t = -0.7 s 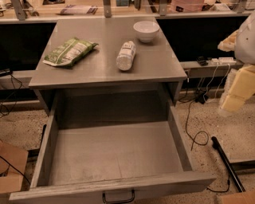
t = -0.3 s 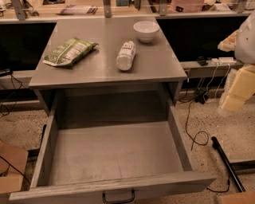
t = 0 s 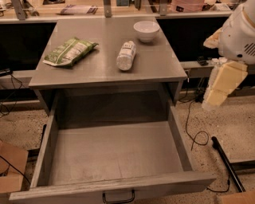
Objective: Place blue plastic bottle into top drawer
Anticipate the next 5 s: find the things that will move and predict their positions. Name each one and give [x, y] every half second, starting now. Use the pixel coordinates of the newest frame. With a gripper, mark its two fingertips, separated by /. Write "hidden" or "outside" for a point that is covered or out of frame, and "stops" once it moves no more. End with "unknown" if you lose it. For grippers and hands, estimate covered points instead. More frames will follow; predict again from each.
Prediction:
clear plastic bottle with blue-white label: [126, 56] [126, 56] [126, 56] [126, 56] [126, 56] [126, 56] [126, 56] [124, 56] [120, 55] [115, 53] [115, 52]
robot gripper: [208, 107]/[205, 44] [182, 92]/[183, 39] [170, 80]/[173, 34] [163, 75]/[169, 33] [149, 70]/[160, 36] [133, 64]/[147, 37] [123, 64]/[137, 41] [115, 66]/[130, 45] [111, 64]/[124, 46] [110, 62]/[119, 48] [113, 61]/[120, 49]

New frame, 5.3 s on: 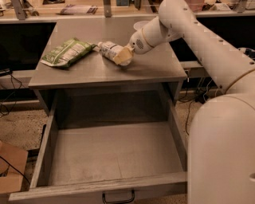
clear plastic bottle with blue-white label: [116, 53] [124, 60] [132, 73] [125, 104] [118, 133] [117, 134] [118, 138] [119, 148] [119, 153] [119, 157] [119, 158]
robot gripper: [115, 61]/[122, 50] [126, 69]/[131, 56] [138, 83]/[143, 67] [143, 114]/[138, 92] [141, 141]/[131, 118] [139, 142]/[129, 120] [138, 145]/[129, 124] [136, 154]/[132, 135] [136, 160]/[133, 141] [140, 166]/[133, 142] [148, 171]/[133, 136]

